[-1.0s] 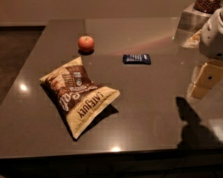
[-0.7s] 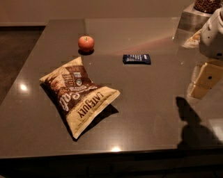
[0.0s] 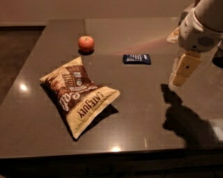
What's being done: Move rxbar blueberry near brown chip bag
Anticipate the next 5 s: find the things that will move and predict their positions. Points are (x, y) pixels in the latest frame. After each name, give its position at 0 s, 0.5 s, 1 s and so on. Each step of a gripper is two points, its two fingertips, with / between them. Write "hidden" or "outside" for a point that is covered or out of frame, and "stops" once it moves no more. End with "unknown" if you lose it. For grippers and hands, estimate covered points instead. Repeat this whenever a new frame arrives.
dark blue snack bar: (137, 59) (137, 59) (137, 59) (137, 59) (137, 59) (137, 59) (137, 59) (137, 59) (137, 58) (132, 60) (121, 62)
robot gripper: (172, 88)/(168, 40) (159, 78)/(156, 37) (148, 72)/(147, 36) (140, 68)/(140, 38) (134, 67)/(136, 40) (131, 67)/(134, 43) (131, 67)/(134, 45) (129, 63)/(130, 53) (130, 60)/(129, 56) (126, 56)/(124, 54) (116, 57)/(114, 55)

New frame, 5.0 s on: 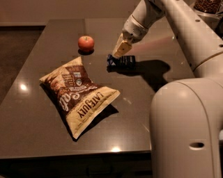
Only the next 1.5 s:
dark blue snack bar: (121, 62) (115, 65) (110, 68) (106, 70)
robot gripper: (116, 57)/(114, 55) (110, 61)/(108, 58) (104, 64)/(102, 61) (100, 66)/(98, 63)

